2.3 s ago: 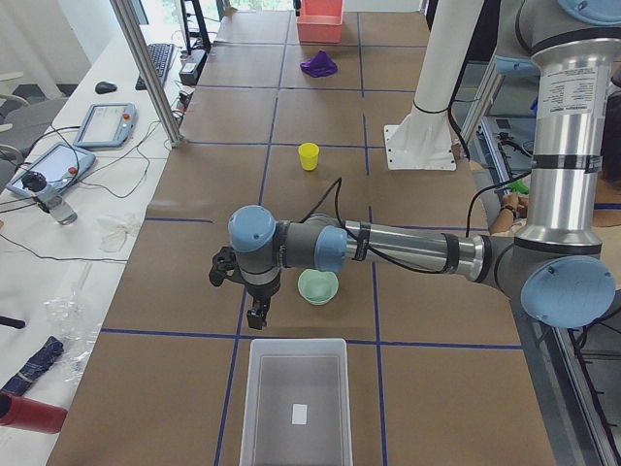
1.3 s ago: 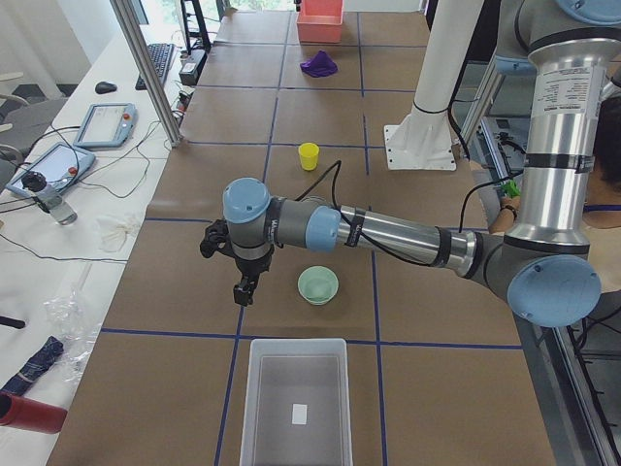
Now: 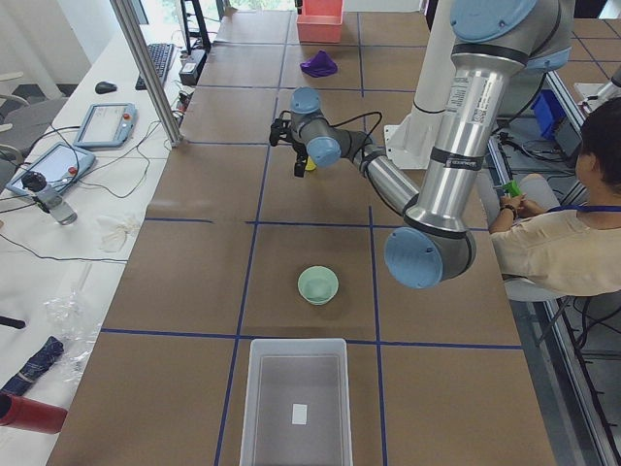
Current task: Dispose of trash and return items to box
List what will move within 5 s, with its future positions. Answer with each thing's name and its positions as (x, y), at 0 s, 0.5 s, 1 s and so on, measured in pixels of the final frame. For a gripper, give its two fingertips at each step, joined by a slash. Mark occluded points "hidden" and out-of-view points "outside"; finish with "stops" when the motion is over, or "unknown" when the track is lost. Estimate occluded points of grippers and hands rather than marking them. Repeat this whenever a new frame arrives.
yellow cup: (309, 156) (309, 156) (309, 156) (308, 155) (301, 147) (288, 171) (268, 232) (255, 291) (275, 344) (286, 371) (288, 371)
robot's left gripper: (302, 174)/(308, 153) (304, 171)/(306, 151) (306, 170)/(308, 152) (310, 172)/(311, 161) (312, 166)/(312, 165) (283, 152)/(283, 151) (264, 213)/(264, 212) (241, 313)/(242, 312) (271, 380)/(272, 378) (283, 385)/(283, 383) (288, 384)/(289, 382)
robot's right gripper: (299, 16)/(296, 9) (300, 18)/(297, 12) (300, 18)/(297, 12) (300, 18)/(297, 12) (300, 19)/(297, 12) (299, 19)/(297, 12) (299, 19)/(296, 12) (299, 21)/(296, 15) (298, 25)/(294, 19) (300, 26)/(295, 20) (301, 30)/(296, 24)

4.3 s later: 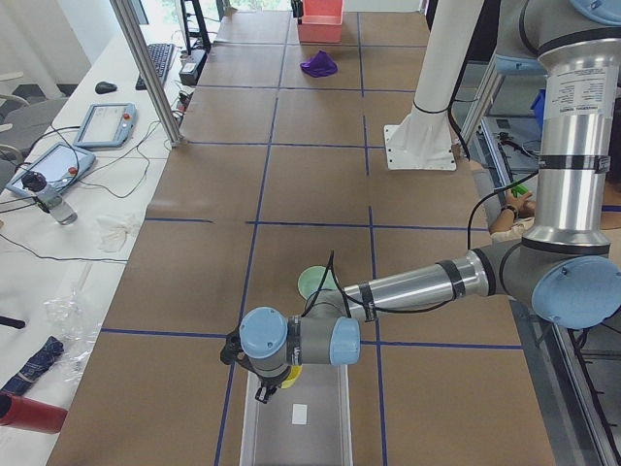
purple cloth: (319, 65) (319, 65) (319, 65) (319, 65) (319, 65) (319, 65) (317, 63) (313, 53) (309, 15) (313, 3) (323, 8)
robot's left gripper: (278, 385)/(279, 383) (286, 385)/(287, 384) (289, 383)/(291, 378) (274, 367)/(284, 343) (254, 314)/(262, 290) (243, 268)/(248, 245) (243, 239)/(246, 217) (255, 208)/(256, 185) (259, 207)/(262, 182) (263, 220)/(266, 195) (268, 247)/(271, 223)
robot's right gripper: (299, 26)/(295, 19) (300, 28)/(296, 21) (302, 33)/(297, 27) (309, 39)/(308, 33) (314, 50)/(317, 43) (318, 60)/(322, 53) (317, 62)/(319, 58) (308, 40)/(308, 40) (306, 0)/(306, 0) outside outside

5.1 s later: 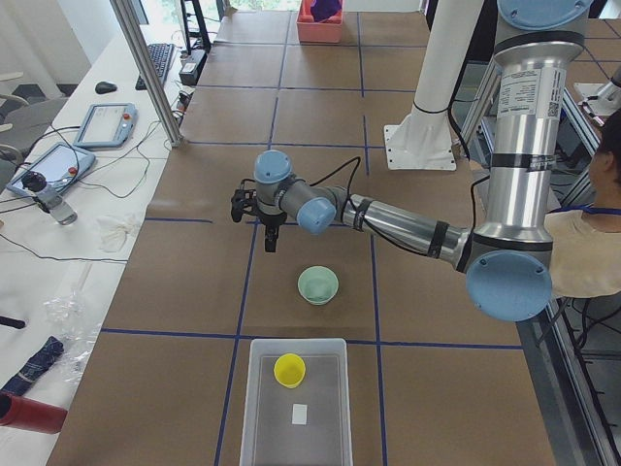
pale green bowl: (318, 285) (318, 285) (318, 285) (317, 283) (314, 279) (292, 275) (277, 338) (263, 409) (280, 434) (292, 444) (293, 444)
robot's left gripper: (273, 253)/(276, 229) (294, 278)/(298, 253) (311, 279)/(314, 256) (316, 281)/(318, 263) (316, 264)/(316, 262) (300, 257)/(301, 256) (263, 328)/(263, 327) (277, 399)/(277, 398) (297, 424)/(297, 422) (293, 425)/(296, 416) (260, 364)/(269, 337)
robot's right gripper: outside (321, 6)/(320, 1) (302, 8)/(300, 3) (297, 8)/(296, 3) (297, 8)/(296, 3) (291, 10)/(292, 6) (291, 18)/(294, 15) (293, 20)/(296, 17) (293, 20)/(296, 17) stops

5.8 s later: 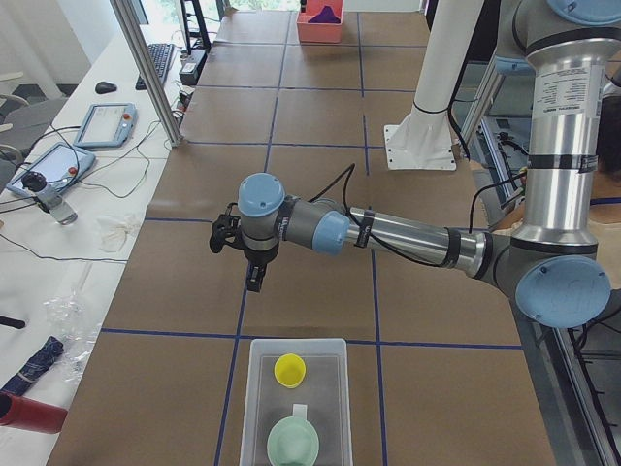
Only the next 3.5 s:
robot's left gripper: (255, 288)/(263, 262) (270, 303)/(277, 271) (270, 304)/(278, 272) (266, 302)/(276, 270) (262, 298)/(272, 266) (259, 293)/(270, 262) (262, 289)/(274, 259) (265, 288)/(276, 258)

